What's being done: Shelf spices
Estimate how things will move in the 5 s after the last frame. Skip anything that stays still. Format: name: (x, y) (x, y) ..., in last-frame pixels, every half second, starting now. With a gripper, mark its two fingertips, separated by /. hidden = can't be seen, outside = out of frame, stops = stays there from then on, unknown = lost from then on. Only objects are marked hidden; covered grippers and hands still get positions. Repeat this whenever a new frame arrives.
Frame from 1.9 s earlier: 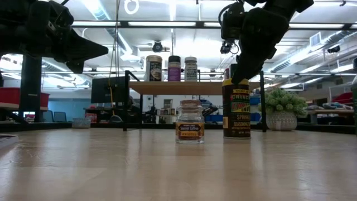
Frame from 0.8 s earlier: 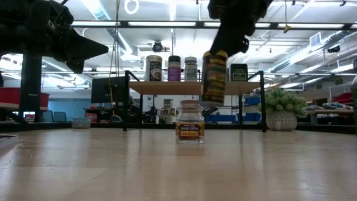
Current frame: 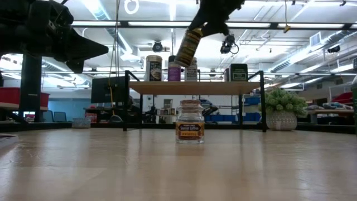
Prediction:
yellow-lidded seasoning can: (189, 48) (172, 59) (172, 66) stops
robot's right gripper: (190, 29)/(195, 37) (170, 41)/(176, 47) (168, 52)/(174, 57) (168, 50)/(175, 56) (168, 46)/(175, 52) (195, 15)/(201, 25) (246, 4)/(252, 12) (307, 37)/(310, 50) outside/(352, 60) outside/(355, 70) (341, 43)/(339, 59)

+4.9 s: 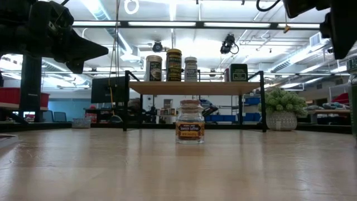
green herb bottle: (356, 101) (356, 101) (356, 102) (356, 102) (349, 89) (279, 59) (227, 49) (205, 64) (205, 65) stops
robot's right gripper: (345, 43)/(343, 58) (347, 40)/(338, 63) outside outside outside (284, 29)/(282, 39) (232, 36)/(234, 42) (207, 51)/(209, 55) (207, 52)/(210, 57) (204, 52)/(208, 57) (213, 33)/(216, 38)

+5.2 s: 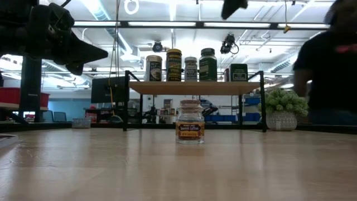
green herb bottle: (208, 65) (207, 66) (206, 66) (204, 66) (200, 66) stops
robot's right gripper: (222, 18)/(223, 21) (234, 38)/(234, 38) (215, 70)/(215, 70) (211, 70)/(211, 70) (206, 69)/(206, 69) (206, 69)/(206, 69) (210, 66)/(210, 66) (234, 56)/(234, 56) (260, 55)/(260, 55) (292, 42)/(292, 42) (332, 17)/(332, 17)

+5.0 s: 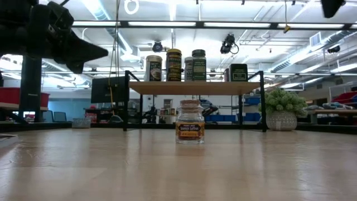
red taco seasoning packet: hidden hidden hidden hidden hidden hidden hidden (262, 47) (234, 58) (225, 63) (217, 66)
robot's left gripper: (107, 52)/(107, 52) (105, 38)/(105, 38) (100, 17)/(100, 17) (101, 18)/(101, 18) (101, 18)/(101, 18) (101, 18)/(101, 18) (103, 26)/(102, 26) (108, 27)/(108, 27) (111, 31)/(111, 31) (112, 34)/(112, 34) (112, 37)/(112, 37)
robot's right gripper: (332, 17)/(332, 17) outside outside outside outside outside (327, 31)/(327, 31) (268, 31)/(268, 31) (236, 45)/(236, 45) (225, 54)/(225, 54) (220, 55)/(220, 55)

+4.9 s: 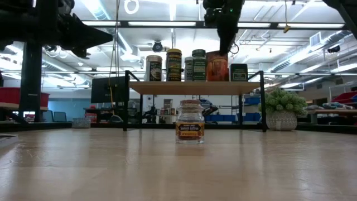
robot's left gripper: (112, 36)/(112, 36) (112, 39)/(112, 39) (112, 39)/(112, 39) (112, 45)/(112, 44) stops
robot's right gripper: (221, 55)/(221, 55) (219, 54)/(219, 55) (223, 36)/(225, 38) (246, 32)/(246, 33) (222, 63)/(222, 63) (218, 79)/(218, 79) (219, 80)/(219, 80) (218, 81)/(218, 81) (218, 81)/(218, 81) (217, 80)/(217, 80) (234, 65)/(234, 65)

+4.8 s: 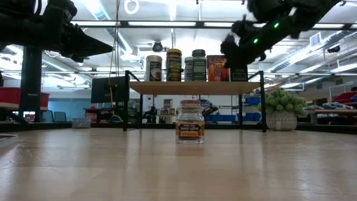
glass saffron jar: (190, 122) (190, 122) (190, 122) (190, 122) (190, 122) (190, 122) (190, 122) (193, 120) (199, 111) (215, 81) (227, 59)
robot's right gripper: (223, 68)/(223, 68) (237, 61)/(237, 62) (229, 81)/(231, 88) (225, 115)/(226, 129) (222, 127)/(224, 139) (221, 122)/(223, 132) (191, 129)/(198, 137) (172, 131)/(178, 133) (182, 126)/(187, 128) (214, 62)/(218, 65) (216, 70)/(223, 71)

